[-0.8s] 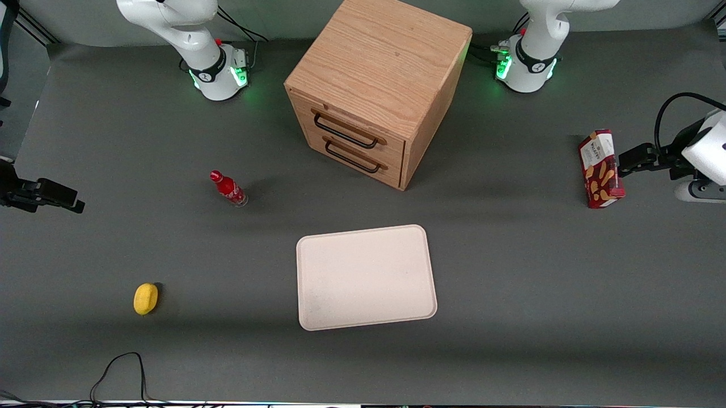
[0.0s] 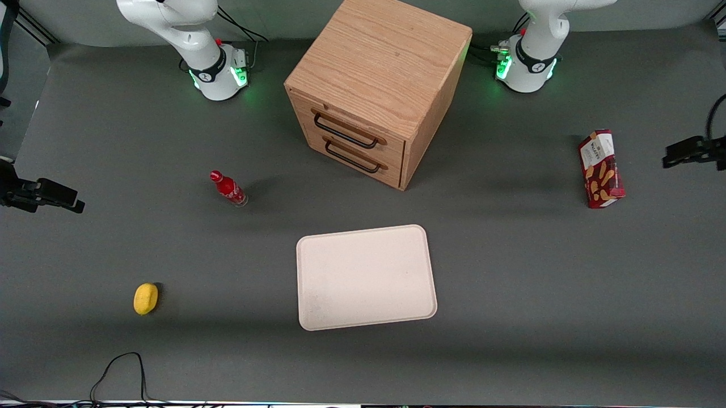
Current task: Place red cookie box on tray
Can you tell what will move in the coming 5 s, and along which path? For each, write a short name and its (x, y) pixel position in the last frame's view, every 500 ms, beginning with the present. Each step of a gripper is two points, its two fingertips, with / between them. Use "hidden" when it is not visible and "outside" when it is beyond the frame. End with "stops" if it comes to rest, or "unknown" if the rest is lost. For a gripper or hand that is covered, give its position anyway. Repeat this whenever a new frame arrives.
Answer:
red cookie box: (601, 169) (601, 169) (601, 169) (601, 169) (601, 169) (601, 169) (602, 168) (628, 161) (690, 137) (695, 157) (580, 205)
gripper: (664, 164)/(714, 166) (682, 126)/outside (638, 123)/(676, 124) (613, 152)/(647, 154) (599, 164)/(630, 167) (597, 166)/(623, 169) (607, 168)/(609, 168) (625, 163)/(628, 163) (721, 127)/(724, 127) outside (590, 209)/(592, 209)

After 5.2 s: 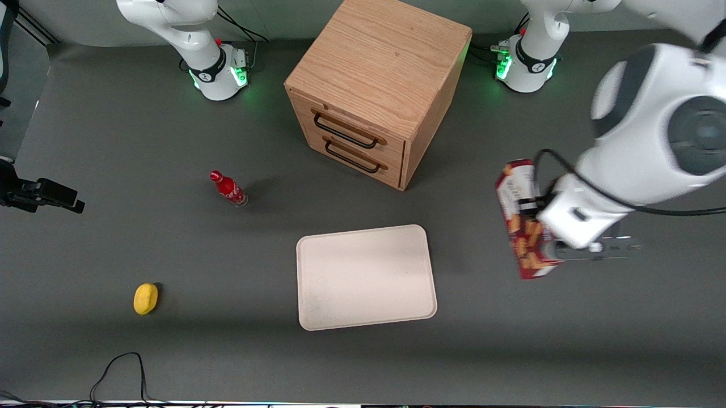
red cookie box: (529, 219) (435, 220) (422, 245) (414, 255) (416, 259) stops
gripper: (538, 217)/(540, 217) (434, 208)/(435, 208) (423, 237)/(424, 237) (415, 253)/(416, 253) (419, 264)/(421, 264) (414, 263)/(426, 263) (406, 259)/(440, 258) (439, 226)/(481, 225) (557, 211)/(606, 211) (599, 205)/(646, 205) (624, 203)/(671, 201)

